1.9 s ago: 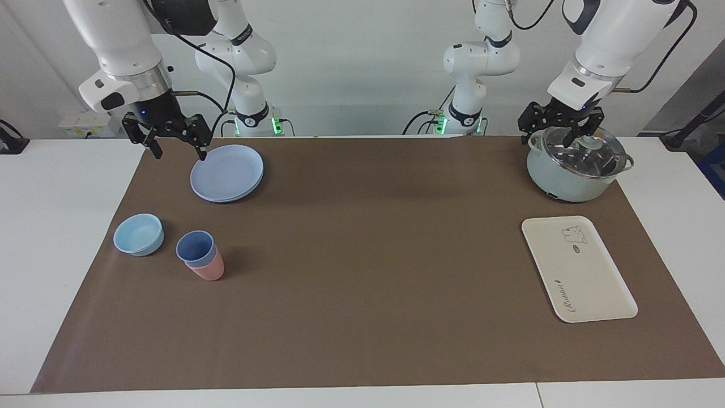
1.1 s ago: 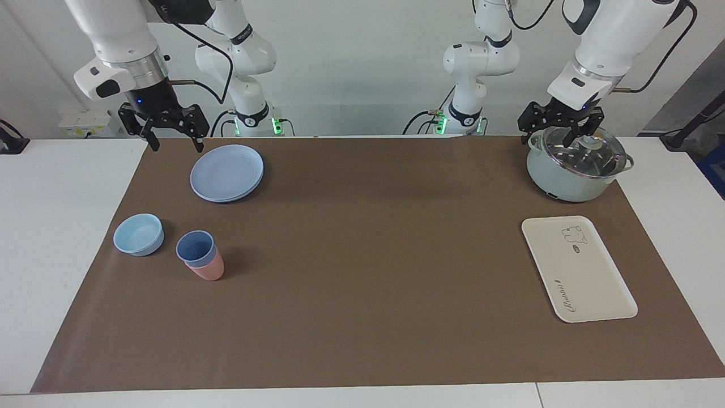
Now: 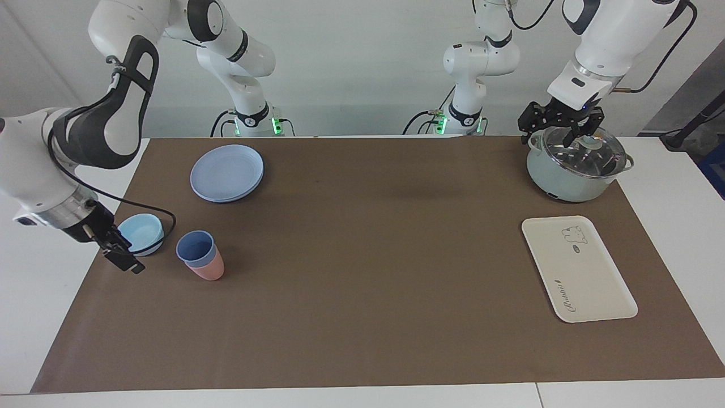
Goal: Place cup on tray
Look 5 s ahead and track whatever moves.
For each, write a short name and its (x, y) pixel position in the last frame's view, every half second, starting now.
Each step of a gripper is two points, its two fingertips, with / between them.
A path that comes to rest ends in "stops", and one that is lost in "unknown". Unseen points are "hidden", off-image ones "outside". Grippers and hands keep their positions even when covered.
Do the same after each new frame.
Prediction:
blue cup: (199, 253) (199, 253) (199, 253) (199, 253) (204, 252) (212, 244) (244, 222) (281, 196) (305, 185) (332, 180) (344, 181)
pink cup: (204, 260) (204, 260) (204, 260) (204, 260) (207, 260) (216, 252) (248, 231) (283, 208) (306, 197) (332, 192) (342, 192)
robot's left gripper: (526, 141)/(565, 144) (526, 141)/(565, 144) (531, 147)/(571, 150) (532, 152)/(574, 154) (487, 153)/(526, 152) (459, 157)/(492, 152) (418, 156)/(451, 153) (384, 152)/(416, 149) (358, 144)/(389, 145) (334, 166)/(363, 165) (344, 173)/(359, 172)
robot's right gripper: (130, 249)/(141, 271) (154, 264)/(154, 289) (179, 260)/(178, 287) (196, 258)/(195, 285) (210, 255)/(208, 282) (224, 248)/(222, 270) (251, 230)/(254, 251) (285, 203)/(290, 225) (307, 192)/(313, 214) (330, 185)/(335, 208) (342, 188)/(346, 211)

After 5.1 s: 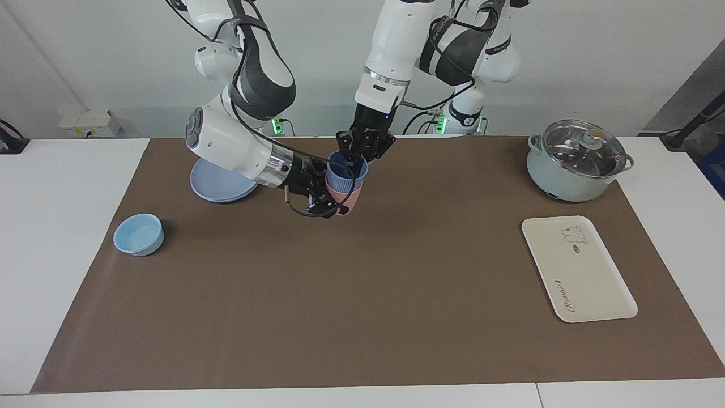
blue cup: (346, 181) (349, 174) (368, 155) (445, 185) (528, 221) (577, 246) (568, 248) stops
pink cup: (343, 193) (344, 192) (342, 190) (290, 208) (232, 230) (213, 247) (208, 253) stops
robot's left gripper: (350, 174)/(360, 173) (359, 171)/(363, 170) (378, 149)/(380, 149) (466, 169)/(467, 168) (546, 216)/(548, 215) (594, 246)/(596, 246) (583, 250)/(585, 250) (575, 240)/(606, 244) (544, 209)/(583, 213) (520, 167)/(559, 171) (524, 147)/(563, 151)
robot's right gripper: (343, 187)/(346, 211) (344, 185)/(347, 208) (343, 185)/(347, 209) (300, 202)/(297, 228) (243, 224)/(236, 249) (225, 243)/(217, 266) (222, 249)/(214, 273) (218, 249)/(208, 274) (209, 247)/(196, 274) (181, 242)/(170, 268) (169, 221)/(174, 242)

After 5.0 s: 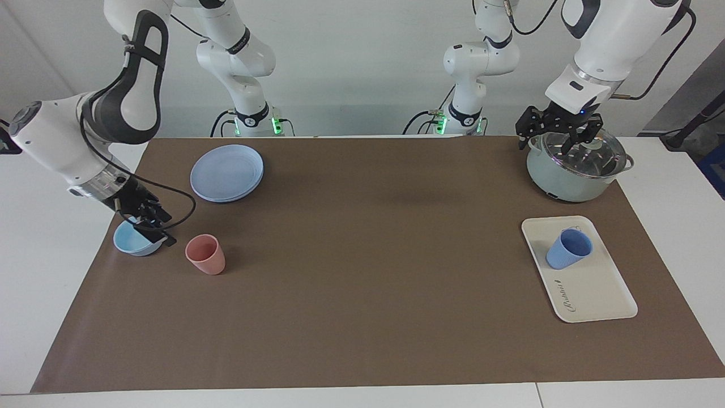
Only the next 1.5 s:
robot's right gripper: (168, 221)/(173, 243) (195, 200)/(222, 212) (196, 178)/(230, 186) (188, 163)/(227, 168)

